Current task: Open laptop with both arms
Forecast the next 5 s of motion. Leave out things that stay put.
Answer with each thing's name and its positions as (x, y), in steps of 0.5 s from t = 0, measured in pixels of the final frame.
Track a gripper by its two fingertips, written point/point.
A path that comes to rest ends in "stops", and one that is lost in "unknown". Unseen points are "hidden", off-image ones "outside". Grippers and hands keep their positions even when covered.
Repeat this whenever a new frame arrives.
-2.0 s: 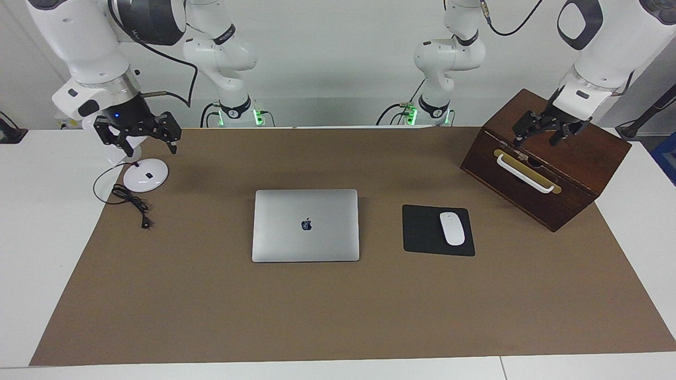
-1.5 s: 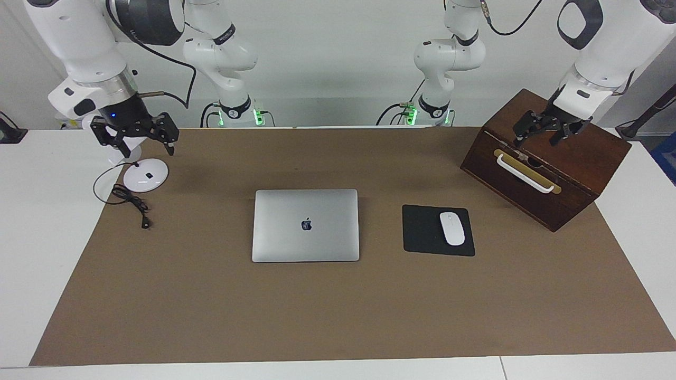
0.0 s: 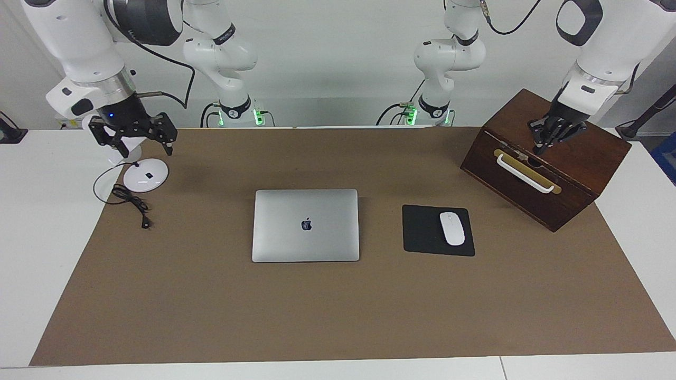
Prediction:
robot's left gripper: (538, 151)/(538, 151) (525, 161)/(526, 161) (496, 172)/(496, 172) (464, 173)/(464, 173) (433, 172)/(433, 172) (411, 173)/(412, 173) (387, 183)/(388, 183) (376, 186)/(376, 186) (368, 191)/(368, 191) (357, 200)/(357, 200) (354, 204)/(354, 204)
robot's right gripper: (128, 155)/(168, 153) (128, 155)/(168, 153) (128, 156)/(169, 153) (159, 178)/(193, 173) (196, 171)/(221, 165) (246, 159)/(267, 150) (270, 144)/(284, 135) (286, 139)/(295, 137) (289, 146)/(298, 149) (288, 157)/(297, 163) (280, 170)/(290, 174)

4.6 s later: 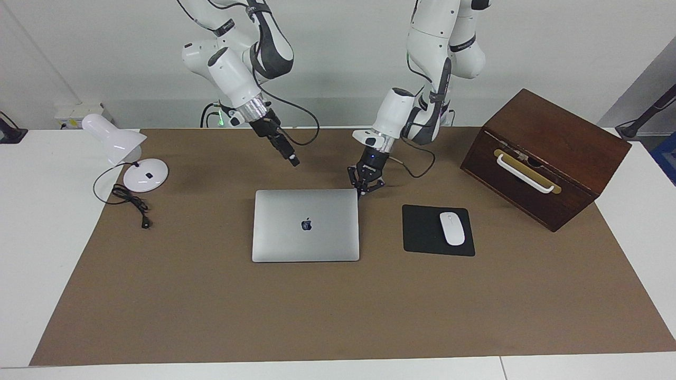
robot's right gripper: (288, 158)/(296, 164) (279, 171)/(290, 175) (278, 173)/(289, 177) (281, 180)/(292, 185) (283, 184)/(295, 190) (288, 188)/(300, 194) (291, 193)/(304, 199) (294, 197)/(307, 203) (296, 201)/(309, 206) (300, 202)/(314, 207) (306, 209)/(320, 211)

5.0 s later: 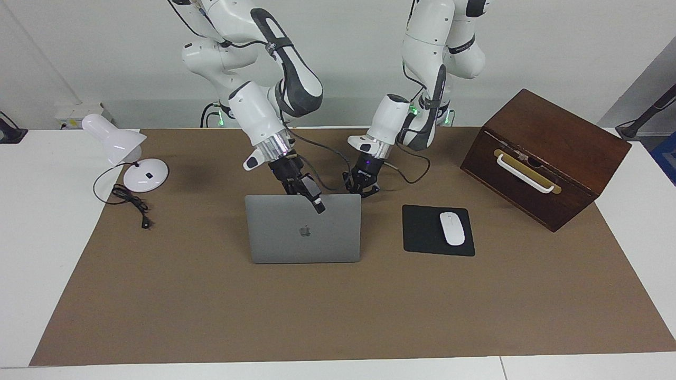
robot's left gripper: (351, 206)/(351, 206) (351, 206)/(351, 206) (351, 206)/(351, 206) (351, 206)/(351, 206) (351, 206)/(351, 206) (351, 206)/(351, 206) (348, 208)/(348, 208) (352, 202)/(352, 202) (365, 194)/(365, 194) (380, 189)/(380, 189) (409, 178)/(409, 178)
robot's right gripper: (307, 210)/(321, 212) (308, 218)/(322, 218) (305, 228)/(317, 227) (308, 229)/(320, 225) (291, 213)/(314, 210) (235, 193)/(264, 194) (158, 149)/(196, 147) (157, 143)/(194, 143) (142, 138)/(178, 139) (139, 138)/(175, 140) (135, 132)/(172, 135)

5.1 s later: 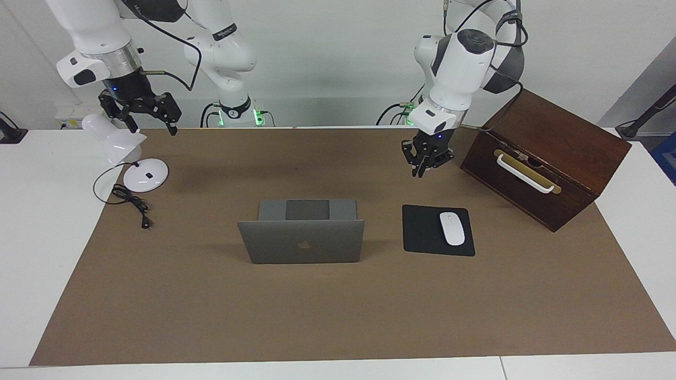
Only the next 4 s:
robot's left gripper: (416, 175)/(419, 176) (427, 161)/(457, 164) (474, 157)/(506, 158) (516, 148)/(548, 149) (523, 141)/(556, 141) (529, 134)/(563, 135) (520, 144)/(552, 144) stops

